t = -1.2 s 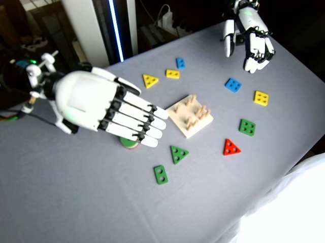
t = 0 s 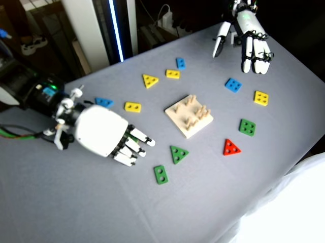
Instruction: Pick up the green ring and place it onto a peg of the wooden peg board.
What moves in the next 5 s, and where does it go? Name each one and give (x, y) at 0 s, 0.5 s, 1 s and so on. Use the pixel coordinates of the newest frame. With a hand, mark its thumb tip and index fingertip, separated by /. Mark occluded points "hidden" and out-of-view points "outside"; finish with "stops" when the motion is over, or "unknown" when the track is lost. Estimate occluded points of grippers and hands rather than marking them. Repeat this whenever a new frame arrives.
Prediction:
green ring: (129, 140) hidden hidden hidden hidden hidden hidden hidden hidden (180, 110) (180, 110)
left robot hand: (127, 130)/(154, 144) (126, 132)/(150, 145) (125, 133)/(146, 145) (136, 125)/(155, 133) (161, 104)/(178, 107) (173, 102)/(190, 103) (174, 103)/(192, 104) (175, 103)/(194, 102) (176, 98)/(198, 95) (172, 82)/(201, 81) (164, 67)/(201, 72)
right robot hand: (214, 57)/(246, 72) (214, 57)/(244, 72) (215, 57)/(242, 73) (215, 58)/(241, 74) (215, 58)/(240, 74) (214, 58)/(239, 74) (214, 58)/(239, 74) (214, 59)/(239, 74) (214, 58)/(240, 74) (219, 53)/(247, 66) (225, 48)/(257, 56)

